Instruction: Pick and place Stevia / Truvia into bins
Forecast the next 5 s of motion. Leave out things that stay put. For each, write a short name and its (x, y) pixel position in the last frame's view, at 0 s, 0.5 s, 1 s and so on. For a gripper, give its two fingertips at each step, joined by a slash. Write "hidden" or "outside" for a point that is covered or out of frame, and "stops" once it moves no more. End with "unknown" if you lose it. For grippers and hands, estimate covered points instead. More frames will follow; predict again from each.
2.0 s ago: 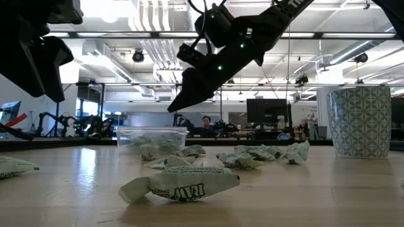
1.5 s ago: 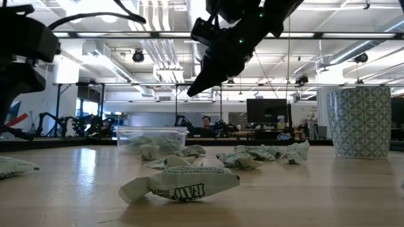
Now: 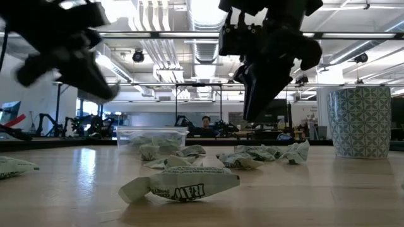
crumpled green sweetener packet: (101, 94) (137, 113) (142, 137) stops
crumpled green sweetener packet: (191, 151) (191, 151) (191, 151) (191, 151) (191, 151) (192, 151) (196, 146) (199, 117) (162, 100) (146, 126) (143, 138)
robot's left gripper: (111, 95)/(111, 95) (140, 113)/(140, 113) (144, 110)/(141, 115) (116, 84)/(107, 82) (86, 64)/(68, 56) (79, 62)/(58, 53) (78, 63)/(57, 53) (26, 74)/outside outside outside outside
robot's right gripper: (251, 119)/(248, 119) (253, 114)/(250, 115) (215, 106)/(212, 104) (205, 118)/(203, 116) (198, 138)/(197, 136) (198, 154)/(197, 152) (205, 154)/(204, 154) (204, 115)/(204, 115) (167, 107)/(167, 107) (161, 126)/(161, 126) (160, 105)/(163, 105)

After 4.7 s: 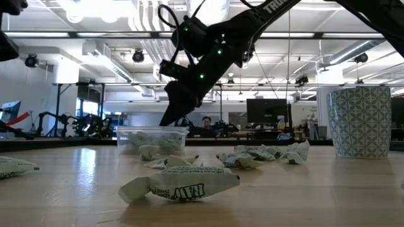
crumpled green sweetener packet: hidden hidden hidden hidden hidden (104, 104) (120, 117) (136, 131) stops
crumpled green sweetener packet: (295, 153) (295, 153) (295, 153) (295, 153) (295, 153) (296, 153) (297, 153) (297, 153) (289, 140) (252, 124) (208, 108)
robot's left gripper: outside outside outside outside (61, 111)/(61, 111) (115, 104)/(115, 104) (139, 117)/(139, 117) (142, 114)/(139, 123) (136, 93)/(132, 101) (77, 81)/(62, 80) (31, 82)/outside
robot's right gripper: (162, 125)/(164, 124) (166, 88)/(166, 88) (197, 80)/(192, 83) (258, 111)/(245, 114) (285, 124)/(275, 119) (308, 150)/(295, 142) (312, 161)/(299, 152) (307, 160)/(297, 152) (298, 152)/(298, 151) (226, 78)/(226, 78) (185, 78)/(185, 78)

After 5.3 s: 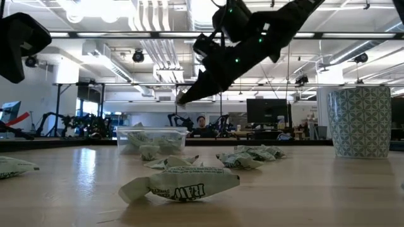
crumpled green sweetener packet: (181, 98) (165, 107) (159, 120) (158, 137) stops
crumpled green sweetener packet: hidden hidden hidden hidden hidden hidden (61, 115) (128, 100) (147, 106) (151, 136) (151, 137)
robot's left gripper: (17, 77)/outside (6, 95)/outside outside outside outside outside (52, 125)/(52, 125) (121, 108)/(121, 108) (144, 111)/(144, 112) (153, 101)/(151, 108) (156, 69)/(154, 74)
robot's right gripper: (180, 102)/(180, 102) (162, 116)/(162, 116) (161, 113)/(161, 113) (161, 101)/(162, 103) (188, 65)/(185, 67) (238, 35)/(231, 40) (319, 59)/(309, 64) (342, 55)/(329, 63) (355, 60)/(340, 69) (372, 53)/(343, 67) outside

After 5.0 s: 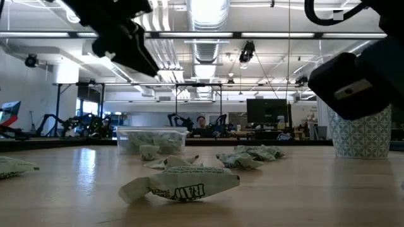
crumpled green sweetener packet: hidden (395, 184) (379, 172) (324, 131) (224, 85) (186, 85) (175, 95) (171, 113) (167, 134) (166, 138) (166, 138)
robot's left gripper: (156, 69)/(154, 74) (146, 30)/(143, 27) (144, 29)/(140, 26) (143, 28)/(138, 25) (121, 38)/(111, 32) (60, 65)/(35, 55) (54, 94)/(25, 93) (59, 87)/(33, 85) (95, 78)/(79, 80) (138, 114)/(130, 125) (149, 138)/(143, 149)
robot's right gripper: outside outside (389, 191)/(388, 190) (320, 138)/(320, 138) (222, 91)/(222, 91) (181, 87)/(181, 87) (177, 104)/(177, 104) (171, 115)/(171, 115) (176, 103)/(176, 103) (219, 91)/(217, 93) (248, 81)/(246, 83)

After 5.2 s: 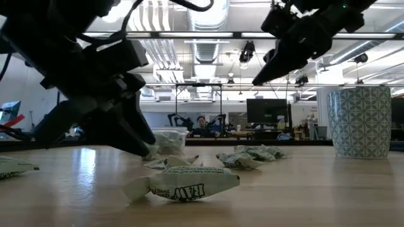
crumpled green sweetener packet: (149, 152) (152, 150) (153, 102) (151, 111) (148, 120) (146, 127) stops
crumpled green sweetener packet: (255, 153) (255, 153) (255, 153) (255, 153) (255, 153) (255, 153) (255, 153) (255, 153) (257, 153) (258, 152) (229, 120)
robot's left gripper: (150, 141)/(145, 151) (150, 147)/(149, 148) (152, 98)/(152, 98) (140, 110)/(140, 110) (142, 113)/(141, 115) (139, 102)/(138, 109) (123, 80)/(118, 82) (121, 73)/(116, 74) stops
robot's right gripper: (256, 83)/(254, 85) (262, 87)/(259, 89) (261, 90)/(258, 91) (256, 84)/(254, 85) (256, 76)/(253, 78) (247, 103)/(239, 106) (242, 130)/(238, 130) (241, 134)/(237, 134) (241, 146)/(237, 145) (241, 156)/(239, 155) (228, 119)/(228, 119)

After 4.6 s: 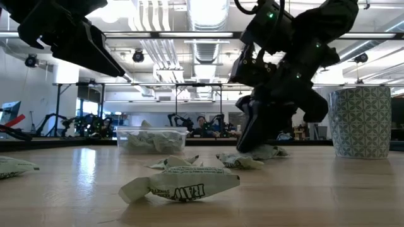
crumpled green sweetener packet: (258, 151) (222, 112) (195, 98) (178, 119) (167, 134) stops
crumpled green sweetener packet: (14, 167) (14, 167) (14, 167) (14, 167) (14, 167) (14, 167) (13, 166) (20, 168) (23, 169) stops
robot's left gripper: (122, 73)/(117, 73) (121, 74)/(117, 74) (121, 72)/(116, 73) (119, 73)/(114, 74) (117, 75)/(111, 76) (84, 79)/(56, 71) (48, 144)/outside (34, 164)/outside (40, 160)/(25, 163) (56, 154)/(19, 162) (55, 154)/(16, 162)
robot's right gripper: (240, 152)/(239, 152) (214, 104)/(214, 104) (175, 92)/(175, 92) (161, 120)/(161, 120) (161, 116)/(164, 115) (190, 89)/(189, 90) (225, 76)/(220, 79) (235, 73)/(230, 76) (236, 75)/(231, 78) (238, 79)/(233, 82) (236, 78)/(232, 81)

